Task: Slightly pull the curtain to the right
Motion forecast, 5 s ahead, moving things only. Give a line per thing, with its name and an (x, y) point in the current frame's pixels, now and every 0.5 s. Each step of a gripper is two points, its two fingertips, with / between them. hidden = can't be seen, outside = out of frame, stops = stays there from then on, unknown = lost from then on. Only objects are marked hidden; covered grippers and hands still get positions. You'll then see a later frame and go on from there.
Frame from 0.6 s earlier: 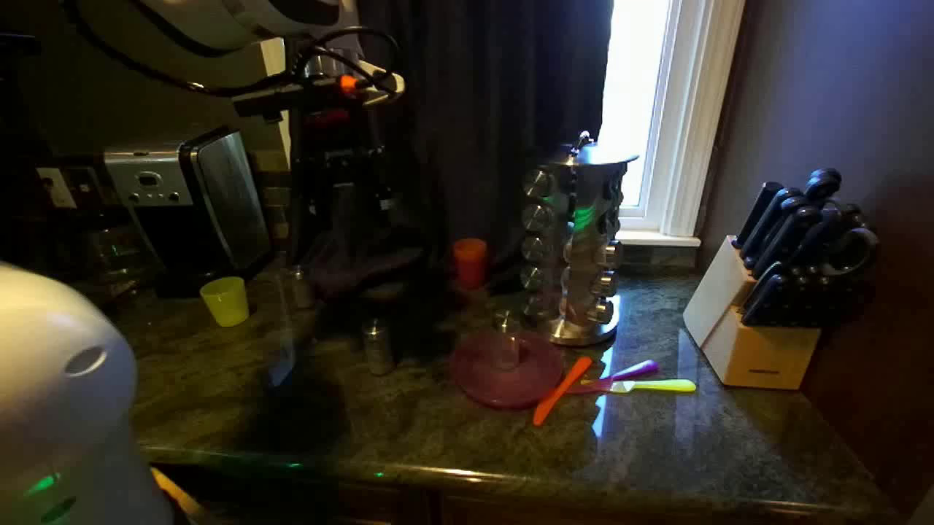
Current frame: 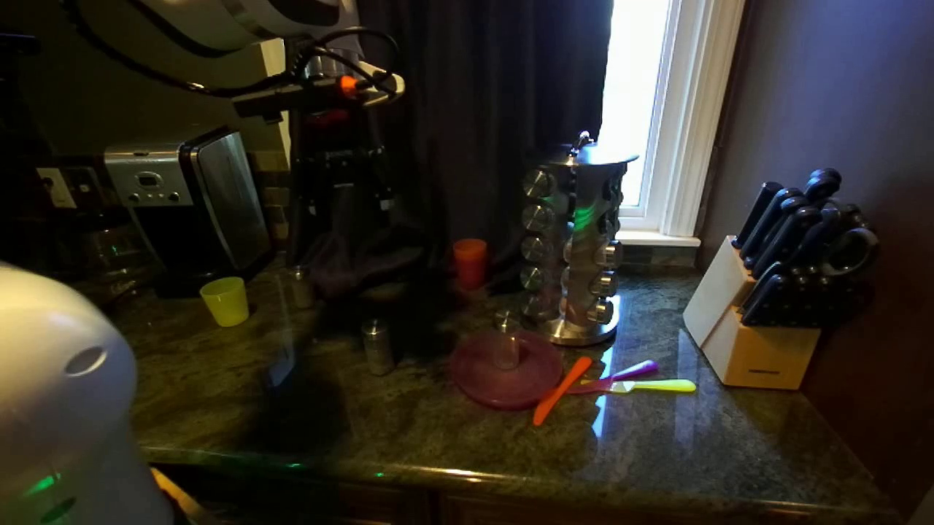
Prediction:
black robot gripper: (318, 223)/(390, 214) (347, 160)/(423, 151) (376, 97)/(455, 88) (413, 61)/(487, 49) (451, 41)/(517, 23) outside outside outside outside outside outside

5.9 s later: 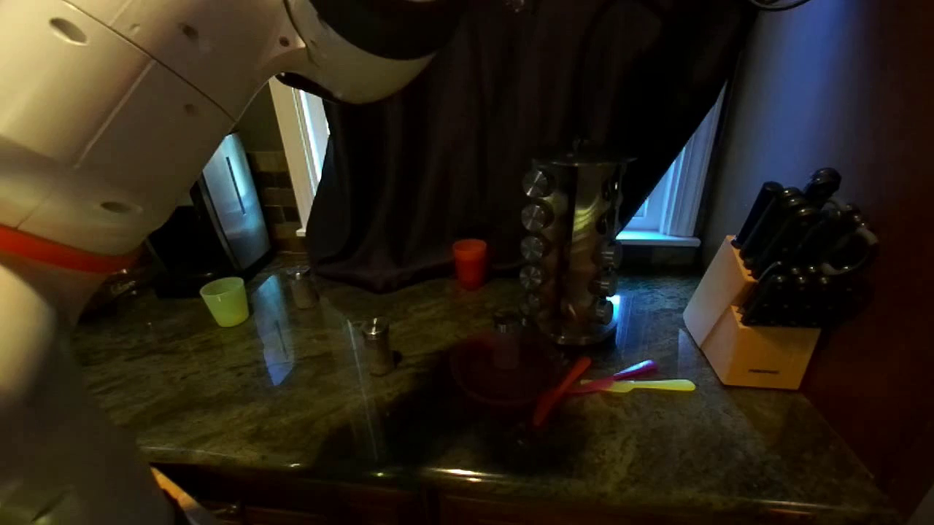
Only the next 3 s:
dark curtain: (505, 128) (525, 128) (525, 128) (532, 129) (536, 131) (519, 133) (493, 137)

